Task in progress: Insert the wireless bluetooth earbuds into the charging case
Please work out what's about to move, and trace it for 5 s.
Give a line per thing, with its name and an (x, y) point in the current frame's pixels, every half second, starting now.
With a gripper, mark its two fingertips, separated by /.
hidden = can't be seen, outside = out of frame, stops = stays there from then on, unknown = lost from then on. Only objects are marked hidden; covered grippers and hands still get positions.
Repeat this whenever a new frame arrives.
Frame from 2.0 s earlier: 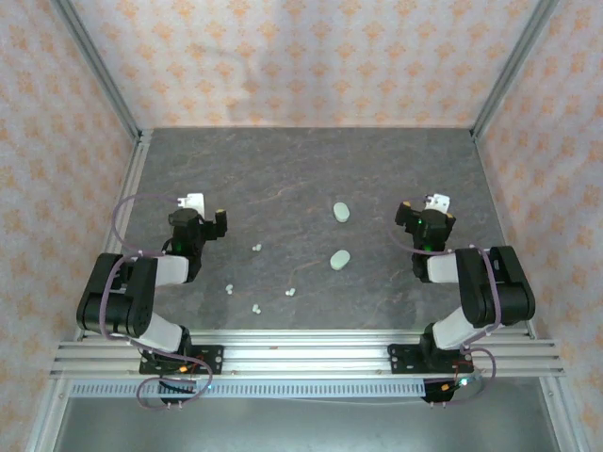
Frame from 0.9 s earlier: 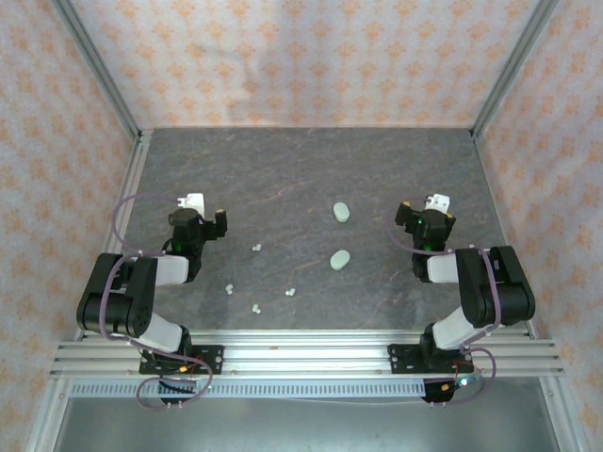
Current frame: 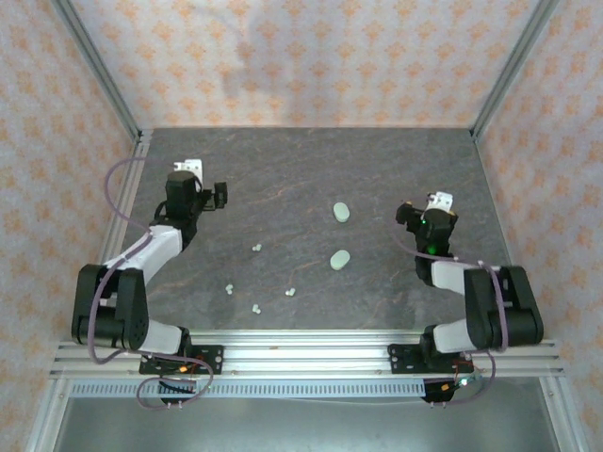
mint green charging case: (340, 260) (340, 260) (340, 260) (339, 260) (334, 258) (330, 257) (326, 257) (324, 257) (321, 250) (314, 219) (312, 210)
robot's left gripper: (185, 185)/(218, 185) (255, 214)/(279, 221) (319, 250)/(337, 266) (328, 255)/(345, 272) (336, 260)/(342, 267) (325, 256)/(331, 264) (321, 254)/(326, 263) (320, 259)/(325, 268) (315, 248)/(324, 263) (280, 189)/(298, 207) (289, 191)/(302, 209)
robot's right gripper: (410, 202)/(442, 210) (408, 203)/(432, 219) (384, 245)/(406, 262) (383, 246)/(404, 264) (377, 244)/(396, 263) (370, 243)/(386, 261) (326, 249)/(342, 262) (322, 250)/(330, 258) (322, 249)/(325, 253) (319, 210)/(321, 215) (312, 200)/(314, 206)

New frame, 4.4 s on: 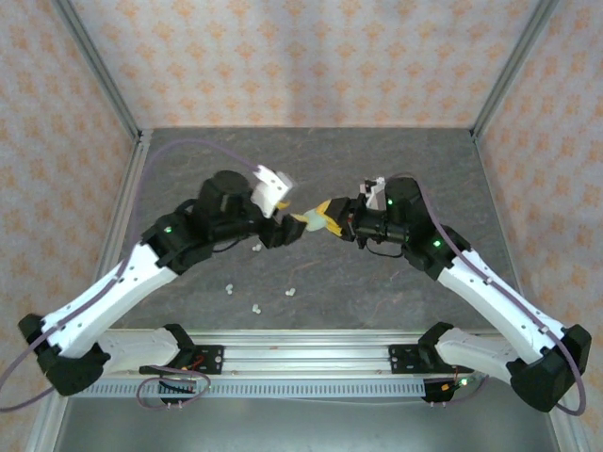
mint green charging case: (315, 220) (312, 212) (310, 204) (308, 198) (308, 198) (308, 198) (308, 199) (308, 202) (308, 205) stops
robot's left gripper: (290, 201)/(307, 219) (286, 193)/(300, 210) (304, 195)/(312, 212) (310, 191)/(317, 206) (308, 193)/(314, 206) (309, 195)/(313, 205) (309, 197)/(313, 206) (308, 199)/(311, 209) (308, 205)/(309, 214) stops
robot's right gripper: (320, 212)/(322, 218) (313, 202)/(315, 208) (313, 195)/(314, 202) (313, 193)/(314, 199) (314, 192)/(314, 199) (314, 192)/(315, 199) (314, 188)/(318, 200) (327, 199)/(335, 196) (316, 215)/(324, 203) (315, 214)/(320, 206) (316, 206)/(321, 202)

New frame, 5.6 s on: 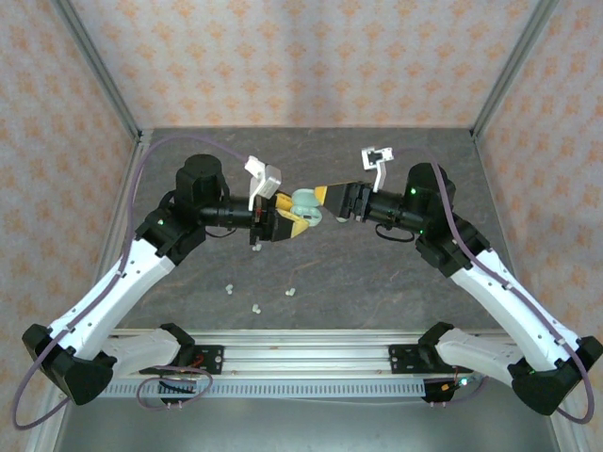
robot's left gripper: (305, 212)/(306, 222) (305, 212)/(307, 221) (305, 211)/(307, 221) (307, 211)/(308, 220) (307, 211)/(308, 220) (307, 212)/(308, 222) (303, 206)/(307, 225) (290, 201)/(299, 228) (312, 204)/(318, 227) (316, 207)/(321, 228) (317, 213)/(320, 231)
robot's right gripper: (317, 190)/(327, 189) (326, 184)/(339, 183) (320, 220)/(333, 204) (316, 219)/(331, 202) (317, 204)/(329, 192) (314, 196)/(315, 194) (315, 193)/(315, 192) (320, 197)/(321, 197) stops

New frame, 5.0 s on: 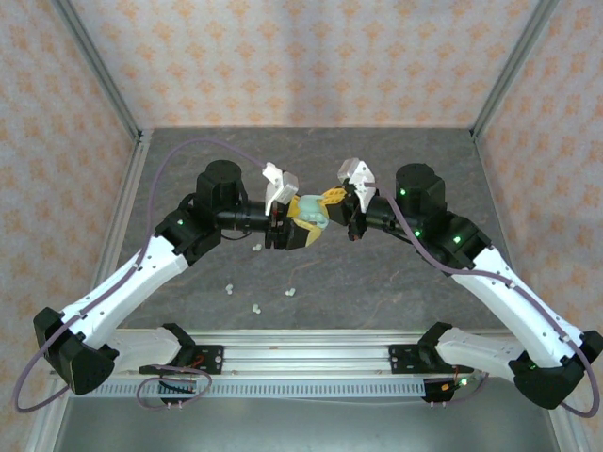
mint green charging case: (313, 213) (313, 211) (306, 213) (291, 219) (276, 228) (267, 233) (265, 234) (265, 235) (265, 235) (264, 236) (259, 239)
robot's left gripper: (317, 213)/(320, 231) (317, 222)/(318, 228) (311, 220)/(313, 228) (298, 223)/(301, 231) (280, 236)/(283, 244) (270, 240)/(274, 248) (269, 241)/(273, 250) (269, 242)/(273, 250) (269, 242)/(273, 250) (268, 243)/(271, 251) (263, 245)/(267, 254)
robot's right gripper: (321, 200)/(321, 200) (320, 199)/(321, 198) (316, 210)/(325, 194) (335, 172)/(351, 166) (299, 204)/(312, 206) (263, 235)/(272, 237) (259, 242)/(267, 245) (258, 243)/(266, 246) (254, 245)/(262, 248) (255, 246)/(259, 248) (262, 245)/(264, 245)

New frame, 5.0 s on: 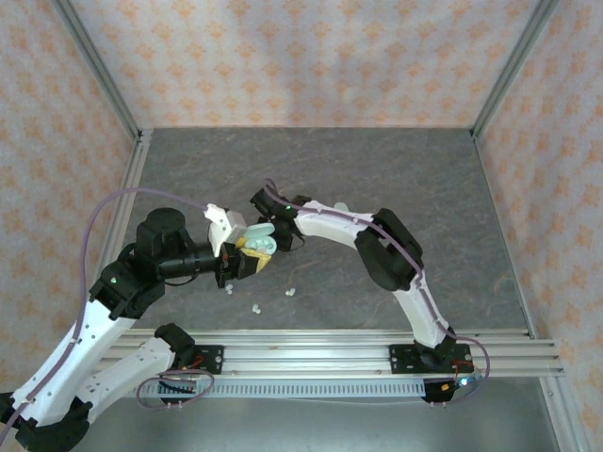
mint green charging case: (259, 239) (277, 232) (292, 227) stops
mint green earbud: hidden (319, 226) (329, 231) (313, 230) hidden hidden hidden hidden (291, 229) hidden hidden
robot's left gripper: (263, 245)/(267, 254) (278, 240)/(282, 248) (297, 234)/(300, 242) (299, 230)/(302, 239) (300, 229)/(303, 237) stops
robot's right gripper: (262, 244)/(264, 245) (310, 219)/(311, 220) (340, 227)/(342, 227) (325, 223)/(327, 223) (301, 223)/(303, 223) (297, 226)/(299, 226) (290, 227)/(298, 227) (288, 226)/(300, 226) (304, 216)/(312, 217) (290, 228)/(293, 228) (290, 225)/(292, 225)

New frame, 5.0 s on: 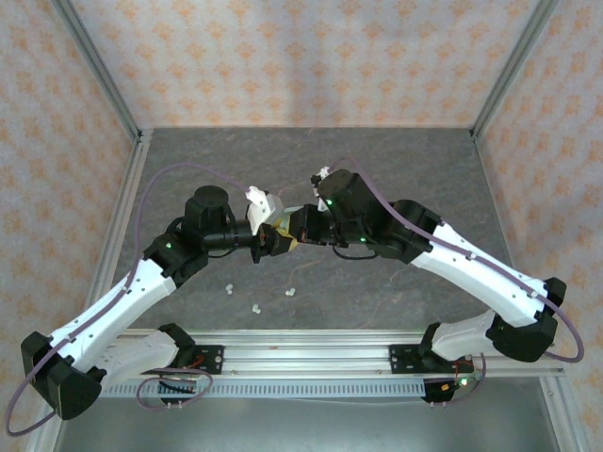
mint green charging case: (293, 222) (294, 219) (288, 215) (271, 201) (259, 186) stops
mint green earbud: hidden (288, 224) (283, 219) (269, 205) (258, 191) stops
robot's left gripper: (297, 226)/(300, 235) (297, 224)/(301, 233) (290, 220)/(294, 228) (274, 209)/(280, 214) (262, 196)/(269, 200) (261, 195)/(267, 198) (261, 194)/(267, 198) stops
robot's right gripper: (290, 225)/(292, 225) (331, 198)/(334, 199) (332, 245)/(335, 246) (294, 282)/(297, 282) (248, 309)/(255, 305) (253, 317)/(261, 311) (251, 312)/(259, 306) (251, 310)/(259, 304) (251, 311)/(258, 306) (254, 311)/(259, 307) (270, 291)/(274, 289)

